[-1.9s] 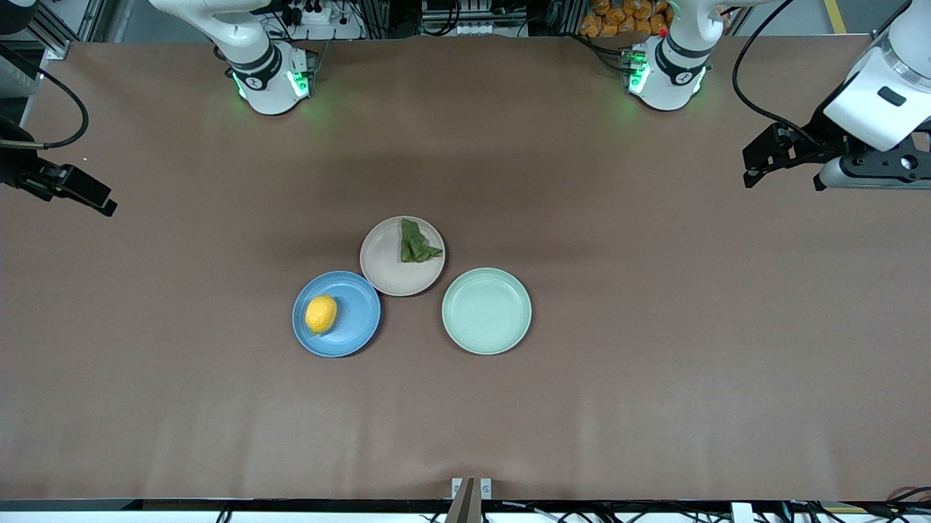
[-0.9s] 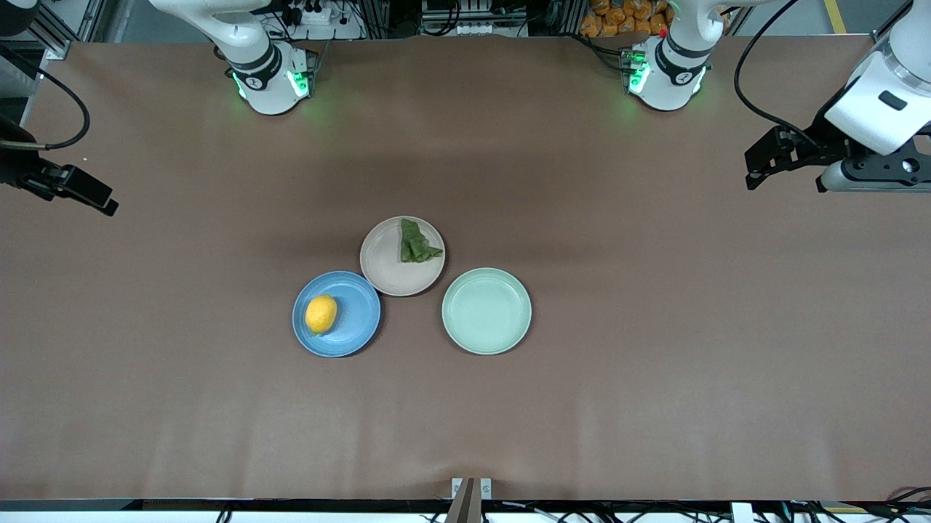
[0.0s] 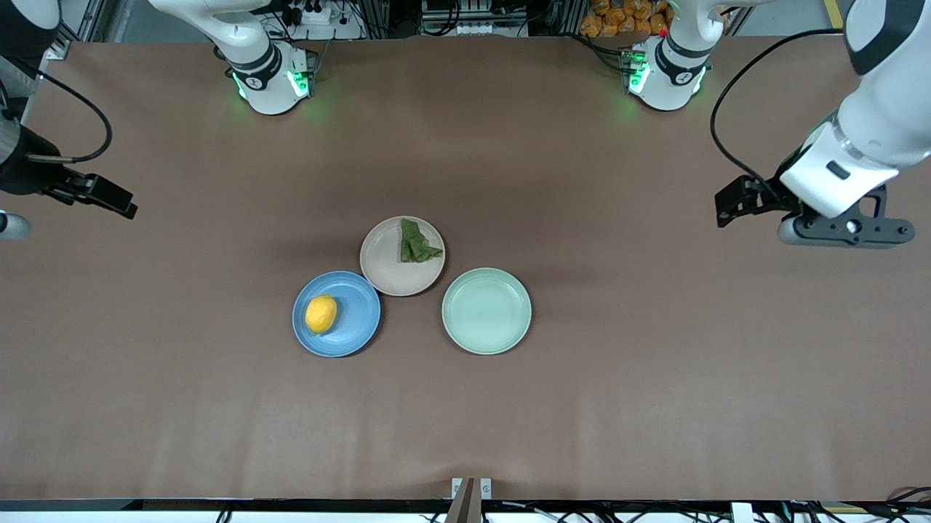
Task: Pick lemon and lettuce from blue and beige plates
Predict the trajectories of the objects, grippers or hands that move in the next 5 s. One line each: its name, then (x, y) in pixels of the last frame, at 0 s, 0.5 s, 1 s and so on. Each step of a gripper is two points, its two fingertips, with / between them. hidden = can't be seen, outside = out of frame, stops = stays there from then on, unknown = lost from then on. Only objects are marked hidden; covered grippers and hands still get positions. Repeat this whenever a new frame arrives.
robot's left gripper: (722, 222)/(781, 225) (689, 243)/(742, 247) (652, 258)/(702, 259) (624, 271)/(672, 268) (604, 280)/(651, 274) (574, 286)/(619, 278) (540, 287)/(582, 276) (506, 281)/(546, 268) (474, 273)/(513, 258) (448, 268)/(485, 254) (427, 262)/(461, 247)
robot's right gripper: (76, 200)/(132, 213) (102, 200)/(158, 212) (169, 216)/(224, 223) (210, 239)/(263, 243) (232, 241)/(284, 243) (247, 255)/(297, 257) (251, 269)/(298, 273) (273, 288)/(317, 290) (284, 300)/(326, 301) (291, 305)/(332, 305) (297, 309)/(336, 309)

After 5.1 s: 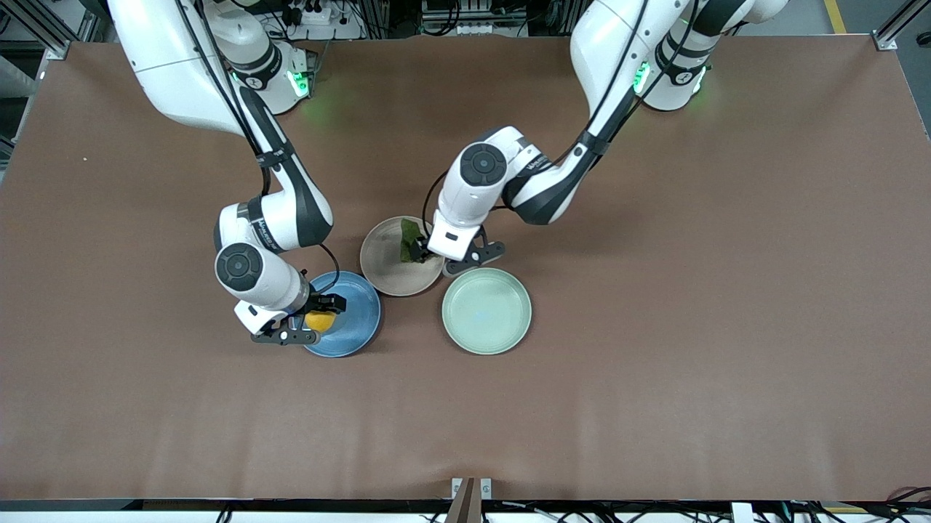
yellow lemon: (320, 314) (320, 315) (319, 316) (319, 317) (307, 319) (277, 320) (240, 320) (218, 316) (212, 309) (205, 302) (200, 291)
robot's left gripper: (422, 259)/(457, 245) (406, 258)/(440, 244) (399, 251)/(432, 240) (396, 249)/(429, 238) (396, 249)/(429, 238) (395, 246)/(428, 237) (403, 251)/(423, 245) (411, 250)/(413, 250) (429, 256)/(430, 256) (459, 260)/(460, 259) (483, 271)/(484, 270)
robot's right gripper: (297, 309)/(336, 310) (300, 312)/(338, 313) (307, 313)/(334, 313) (306, 313)/(332, 314) (295, 314)/(322, 315) (265, 316)/(292, 314) (225, 318)/(252, 313) (203, 315)/(230, 309) (201, 312)/(227, 305) (193, 301)/(218, 296) (189, 288)/(214, 285)

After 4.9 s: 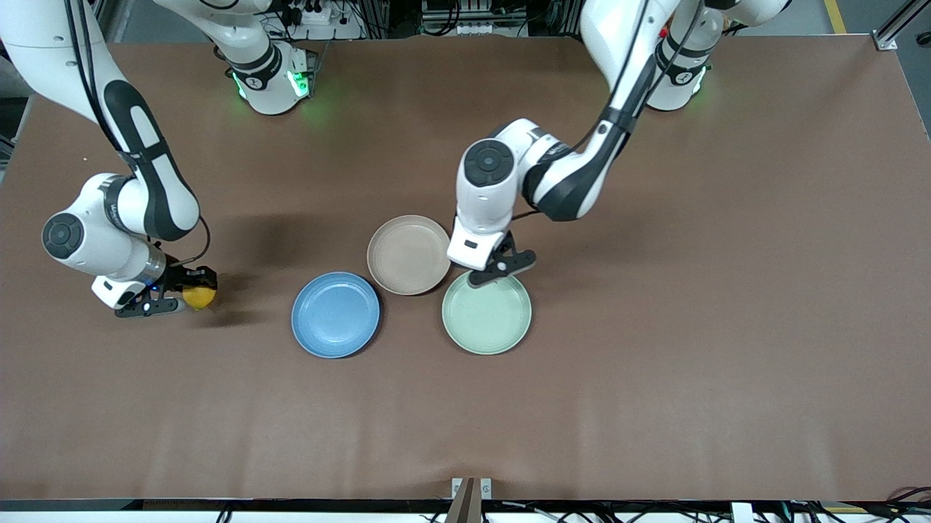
green lettuce leaf: hidden hidden hidden (631, 288) (662, 295) (683, 303) (670, 307) stops
robot's left gripper: (478, 267)/(479, 266) (509, 281)/(511, 281) (553, 294)/(555, 293) (611, 308)/(613, 307) (669, 318)/(671, 318) (688, 324)/(690, 324) (675, 324)/(707, 322) (679, 308)/(722, 304) (713, 286)/(755, 278) (708, 275)/(749, 268) (704, 255)/(746, 250)
robot's right gripper: (187, 289)/(212, 286) (198, 285)/(223, 282) (197, 283)/(225, 281) (176, 276)/(214, 273) (156, 278)/(197, 276) (151, 276)/(193, 275) (116, 262)/(162, 261) (97, 251)/(145, 251) (92, 247)/(141, 246) (89, 237)/(139, 237) (90, 235)/(139, 235)

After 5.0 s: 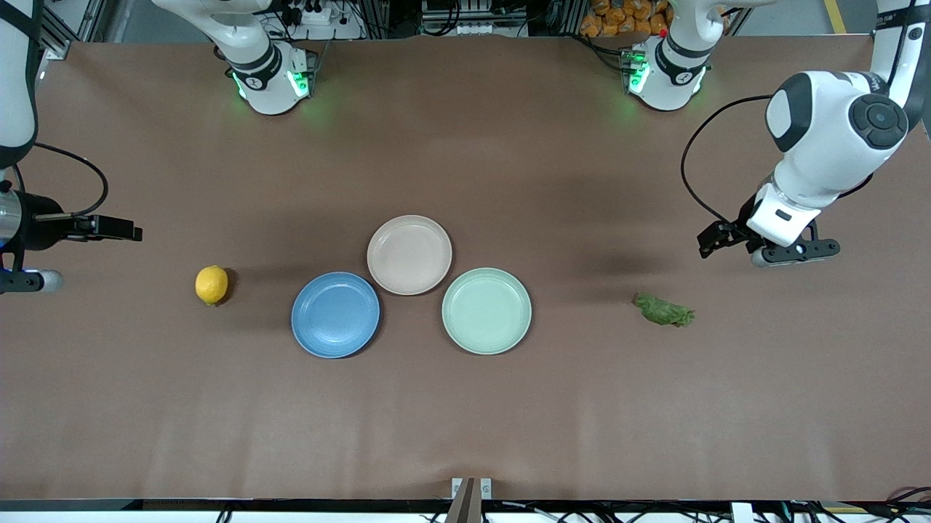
robot's left gripper: (704, 255)/(746, 250) (713, 259)/(758, 255) (731, 260)/(780, 256) (746, 248)/(798, 246) (749, 225)/(808, 224) (754, 184)/(816, 184) (759, 172)/(823, 172) (753, 171)/(817, 171) (750, 167)/(814, 168) (756, 167)/(820, 167) (757, 166)/(822, 167)
robot's right gripper: (90, 235)/(139, 235) (90, 236)/(140, 235) (88, 236)/(138, 235) (75, 240)/(126, 240) (76, 234)/(127, 233) (35, 208)/(91, 208) (34, 197)/(91, 198) (28, 193)/(92, 195) (19, 195)/(84, 198) stops

